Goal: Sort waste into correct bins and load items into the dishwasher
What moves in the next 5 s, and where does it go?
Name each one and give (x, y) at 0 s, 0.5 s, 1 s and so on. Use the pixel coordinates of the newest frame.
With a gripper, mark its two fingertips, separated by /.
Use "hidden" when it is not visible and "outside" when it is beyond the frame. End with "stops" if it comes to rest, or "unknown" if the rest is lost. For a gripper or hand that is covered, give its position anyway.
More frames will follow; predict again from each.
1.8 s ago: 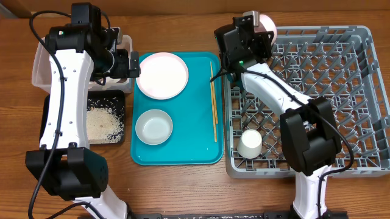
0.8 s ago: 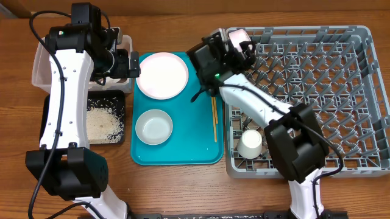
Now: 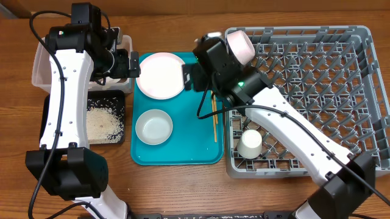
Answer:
pale grey-white bowl: (154, 127) (154, 127) (154, 127) (169, 119) (196, 104) (236, 80) (261, 68) (258, 75) (252, 83) hidden hidden
robot's right gripper: (184, 74)/(215, 70) (176, 101)/(198, 102) (169, 120)/(185, 122) (183, 130)/(183, 130) (235, 100)/(235, 100) (285, 74)/(285, 74) (275, 71)/(275, 71) (273, 79)/(273, 79) (259, 92)/(270, 93) (247, 92)/(269, 94) (234, 84)/(264, 87)

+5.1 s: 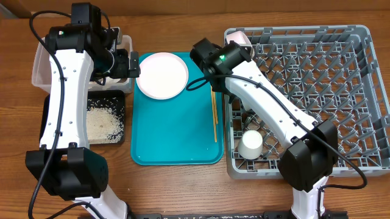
pink plate: (162, 75) (162, 75) (162, 76) (162, 79) (161, 83) (168, 86) (203, 60) (266, 26) (288, 29) (280, 44) (277, 50)
robot's right gripper: (230, 82)/(260, 86) (210, 74)/(240, 80) (182, 66)/(201, 71) (180, 83)/(191, 86) (186, 89)/(188, 89) (194, 92)/(194, 92) (223, 58)/(223, 58) (311, 25)/(311, 25) (305, 43)/(305, 43) (301, 52)/(301, 52) (276, 56)/(307, 60)

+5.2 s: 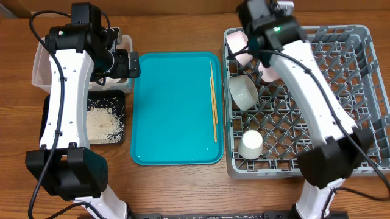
wooden chopstick: (213, 109) (213, 109) (213, 109) (206, 112) (200, 114) (171, 124) (147, 132) (158, 131) (171, 123) (180, 122) (183, 120)
wooden chopstick: (214, 92) (214, 92) (214, 92) (206, 94) (200, 96) (206, 96) (211, 96) (216, 96) stops
robot's right gripper: (262, 41)/(295, 45) (189, 76)/(214, 71) (195, 95)/(216, 91) (196, 99)/(213, 98) (201, 103)/(201, 103) (201, 97)/(201, 97) (192, 93)/(207, 90) (199, 93)/(212, 91) (201, 99)/(214, 97) (166, 113)/(182, 107) (179, 111)/(184, 109)

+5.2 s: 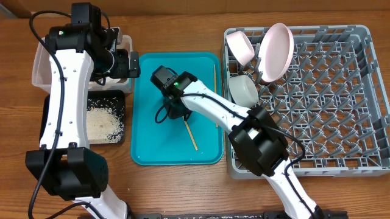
wooden chopstick: (185, 120) (188, 120) (192, 118) (200, 111) (230, 102) (251, 102) (268, 104) (278, 113) (266, 121) (264, 122) hidden
robot's right gripper: (182, 111)/(183, 111) (186, 108)/(186, 108) (190, 108)/(190, 108) (199, 99)/(200, 99) (230, 84)/(230, 84) (254, 86)/(254, 86) (271, 82)/(271, 82) (274, 95)/(287, 93) (257, 76)/(273, 74) (197, 83)/(215, 80) (201, 97)/(217, 95)

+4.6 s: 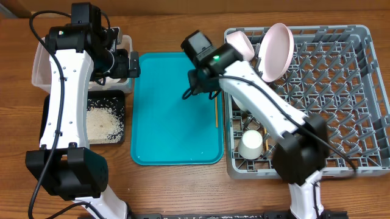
wooden chopstick: (216, 96) (216, 96) (216, 96) (209, 96) (202, 96) (210, 92) (225, 85) (260, 87) (271, 107) (266, 119) (265, 119)
robot's right gripper: (198, 88)/(214, 85) (202, 99)/(217, 97) (203, 102)/(218, 100) (198, 106)/(212, 105) (202, 107)/(202, 107) (204, 108)/(204, 108) (218, 94)/(218, 94) (269, 89)/(269, 89) (275, 113)/(285, 113) (259, 100)/(289, 101) (286, 96)/(329, 102)

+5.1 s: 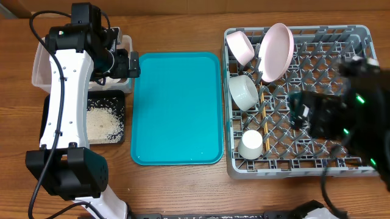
robot's left gripper: (110, 76)/(140, 72) (110, 75)/(140, 72) (110, 76)/(140, 72) (110, 76)/(140, 72) (110, 76)/(140, 72) (110, 76)/(140, 72) (110, 76)/(140, 72) (114, 78)/(147, 78) (105, 104)/(142, 106) (106, 92)/(144, 98) (103, 120)/(138, 123)
robot's right gripper: (294, 100)/(338, 106) (324, 89)/(366, 98) (288, 108)/(321, 105) (280, 120)/(310, 115) (276, 125)/(306, 121) stops

